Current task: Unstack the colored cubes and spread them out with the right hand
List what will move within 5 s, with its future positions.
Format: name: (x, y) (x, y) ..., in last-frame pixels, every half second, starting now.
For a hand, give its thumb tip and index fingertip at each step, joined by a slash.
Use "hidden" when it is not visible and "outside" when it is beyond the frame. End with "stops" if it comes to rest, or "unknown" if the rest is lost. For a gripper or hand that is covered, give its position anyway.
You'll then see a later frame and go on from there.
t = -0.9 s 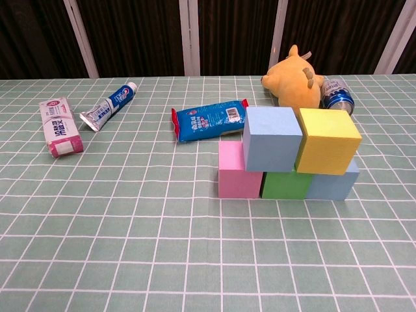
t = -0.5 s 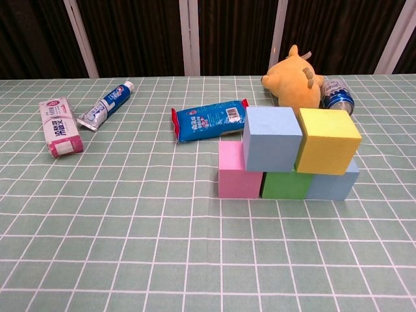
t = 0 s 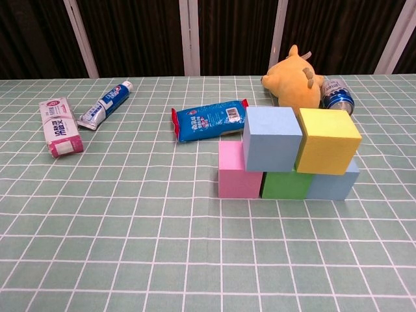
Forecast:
yellow cube: (327, 141) (327, 141) (327, 141) (327, 141) (329, 145) (331, 142) (304, 106) (245, 96) (227, 99) (283, 86) (276, 121)
light blue cube: (271, 138) (271, 138) (271, 138) (271, 138) (272, 140) (273, 140) (243, 125) (189, 179) (170, 231) stops
pink cube: (240, 170) (240, 170) (240, 170) (240, 170) (240, 170) (240, 170) (236, 166) (216, 171) (206, 175) stops
five-fingered robot hand: outside outside (404, 179)/(393, 97) (344, 169)/(334, 87) (323, 165)/(315, 86) (313, 157)/(309, 82) (285, 120)/(286, 45) (226, 108)/(238, 35) (209, 112)/(222, 43) (264, 99)/(274, 36) (278, 114)/(279, 49)

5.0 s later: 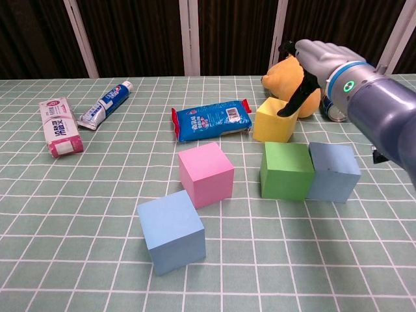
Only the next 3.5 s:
light blue cube: (332, 172) (332, 172) (332, 172) (332, 172) (331, 172) (338, 161) (361, 143) (371, 142)
five-fingered robot hand: (278, 114)/(279, 49) (304, 123)/(296, 53) (330, 145)/(316, 71) (339, 175)/(329, 102) (330, 184)/(321, 115) (332, 171)/(328, 107) (361, 147)/(360, 84) (401, 158)/(398, 95)

